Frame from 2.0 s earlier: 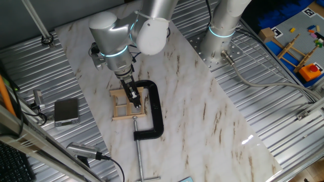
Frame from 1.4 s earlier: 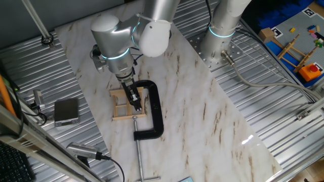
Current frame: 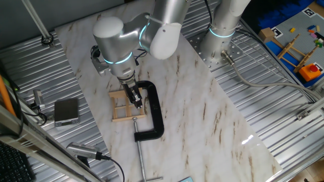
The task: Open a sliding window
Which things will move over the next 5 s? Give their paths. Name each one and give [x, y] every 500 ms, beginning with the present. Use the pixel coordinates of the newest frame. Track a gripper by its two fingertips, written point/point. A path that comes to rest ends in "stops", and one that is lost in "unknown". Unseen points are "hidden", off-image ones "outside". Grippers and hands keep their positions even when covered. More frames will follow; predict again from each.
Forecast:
gripper: [139, 109]/[135, 103] [138, 103]/[134, 98] [136, 98]/[132, 93] [133, 92]/[133, 91] [133, 92]/[133, 92] [133, 92]/[133, 92] [133, 92]/[133, 92] [133, 92]/[133, 92] [133, 92]/[133, 92] [132, 92]/[132, 92] [131, 90]/[131, 90]

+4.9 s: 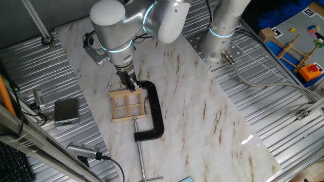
gripper: [132, 90]/[132, 90] [126, 85]/[126, 85] [115, 77]/[115, 77] [114, 74]/[114, 74] [115, 74]/[115, 74] [115, 74]/[115, 74] [114, 73]/[114, 73] [110, 68]/[110, 68] [106, 63]/[106, 63] [105, 60]/[105, 60] [105, 60]/[105, 60]

